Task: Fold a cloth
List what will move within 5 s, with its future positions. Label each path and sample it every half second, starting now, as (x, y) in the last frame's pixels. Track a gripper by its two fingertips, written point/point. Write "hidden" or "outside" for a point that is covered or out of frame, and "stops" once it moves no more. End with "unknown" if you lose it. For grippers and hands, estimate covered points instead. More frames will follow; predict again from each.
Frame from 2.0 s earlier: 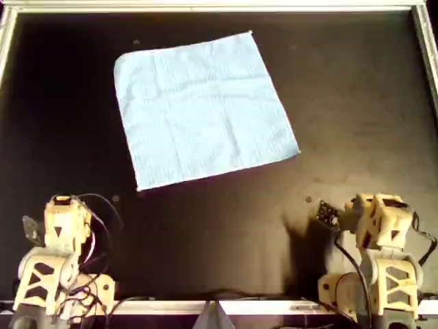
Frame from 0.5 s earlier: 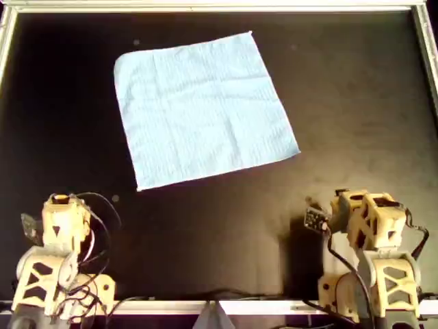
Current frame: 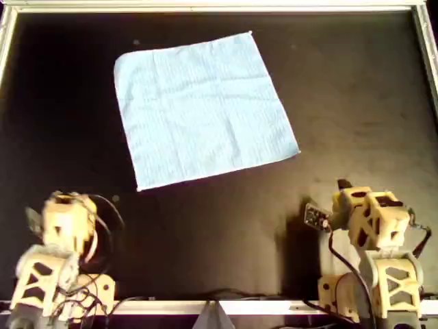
left gripper: (81, 209)/(78, 206) (102, 203)/(99, 196) (123, 196)/(119, 187) (135, 194)/(130, 183) (140, 193)/(135, 182) (144, 189)/(139, 178) (148, 180)/(144, 172) (144, 171)/(142, 169) (146, 172)/(143, 170) (150, 175)/(148, 173) (149, 177)/(147, 175)
right gripper: (339, 183)/(341, 180) (326, 178)/(326, 173) (313, 173)/(311, 166) (303, 167)/(300, 159) (296, 160)/(292, 153) (287, 150)/(284, 145) (283, 144)/(281, 141) (283, 143)/(281, 141) (283, 143)/(282, 141) (284, 143)/(283, 141) (289, 151)/(287, 148)

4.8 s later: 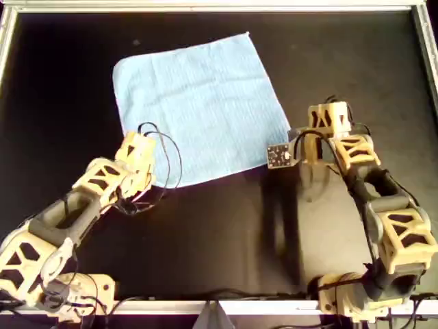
light blue cloth: (201, 114) (210, 121) (214, 127) (216, 131) (215, 124) (214, 116) (214, 107) (214, 102) (213, 97) stops
left gripper: (149, 177)/(147, 175) (149, 177)/(147, 175) (147, 181)/(144, 179) (144, 180)/(142, 178) (144, 161)/(142, 158) (143, 141)/(141, 139) (151, 101)/(149, 99) (155, 84)/(153, 82) (147, 74)/(145, 72) (148, 75)/(144, 69) (127, 64)/(123, 56)
right gripper: (285, 143)/(284, 141) (294, 162)/(292, 160) (295, 177)/(294, 174) (296, 183)/(295, 181) (295, 159)/(294, 157) (294, 135)/(293, 133) (283, 96)/(282, 93) (278, 80)/(279, 77) (283, 75)/(284, 72) (284, 77)/(285, 66) (301, 65)/(301, 54)

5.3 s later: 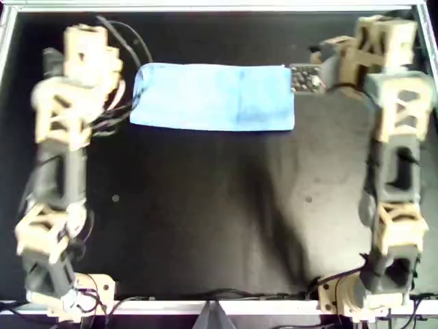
left gripper: (114, 57)/(109, 48) (45, 91)/(36, 82) (68, 126)/(64, 122) (84, 149)/(81, 146) (84, 163)/(82, 160) (91, 174)/(89, 171) (92, 171)/(90, 168) (95, 169)/(93, 165) (111, 154)/(107, 148) (126, 139)/(122, 130) (137, 127)/(133, 117)
right gripper: (311, 58)/(310, 47) (389, 74)/(398, 49) (363, 123)/(372, 102) (347, 152)/(349, 140) (347, 156)/(351, 146) (343, 166)/(348, 157) (341, 166)/(346, 157) (328, 165)/(335, 155) (312, 153)/(314, 143) (295, 141)/(294, 131) (286, 130)/(284, 121)

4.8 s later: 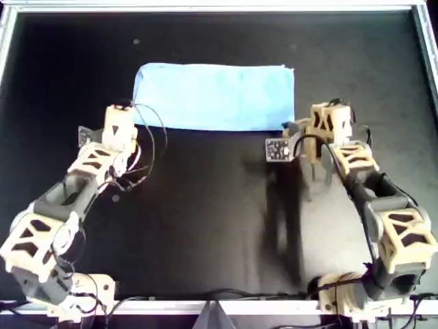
light blue cloth: (213, 97) (213, 97) (213, 97) (213, 97) (212, 101) (214, 122) (216, 135) (218, 148) (218, 154) stops
left gripper: (136, 130)/(131, 120) (140, 122)/(136, 113) (142, 118)/(138, 113) (142, 115)/(140, 113) (140, 119)/(138, 117) (138, 141)/(135, 139) (138, 156)/(135, 152) (138, 171)/(134, 165) (126, 165)/(122, 157) (108, 160)/(104, 152) (90, 164)/(87, 158)
right gripper: (285, 134)/(282, 124) (288, 125)/(287, 117) (285, 120)/(285, 113) (283, 117)/(283, 114) (285, 118)/(285, 115) (292, 139)/(292, 136) (295, 152)/(295, 148) (298, 164)/(297, 160) (305, 165)/(305, 154) (317, 162)/(318, 149) (331, 163)/(335, 152)

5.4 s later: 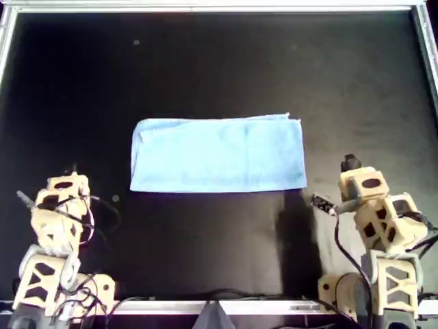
light blue cloth: (218, 155) (218, 155) (218, 155) (218, 155) (218, 155) (218, 155) (218, 155) (214, 155) (204, 152) (193, 151) (181, 153)
right gripper: (342, 163)/(348, 155) (342, 171)/(346, 162) (325, 183)/(330, 173) (314, 188)/(317, 176) (306, 187)/(305, 175) (299, 180)/(297, 171) (296, 178)/(295, 172) (284, 171)/(284, 168) (255, 154)/(255, 151) (214, 154)/(214, 151) (165, 167)/(165, 164)

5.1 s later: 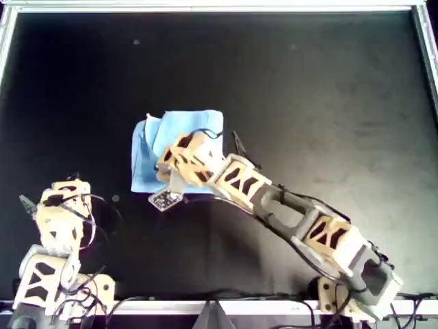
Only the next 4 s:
left gripper: (79, 174)/(77, 171) (79, 174)/(77, 171) (79, 174)/(77, 171) (79, 174)/(77, 171) (79, 174)/(77, 171) (79, 194)/(77, 191) (80, 206)/(77, 204) (80, 210)/(77, 207) (80, 213)/(77, 211)
right gripper: (155, 169)/(155, 167) (157, 171)/(151, 160) (231, 172)/(234, 158) (316, 177)/(319, 168) (346, 173)/(349, 166) (351, 182)/(354, 178) (350, 191)/(353, 188) (347, 198)/(350, 194) (345, 204)/(348, 200)

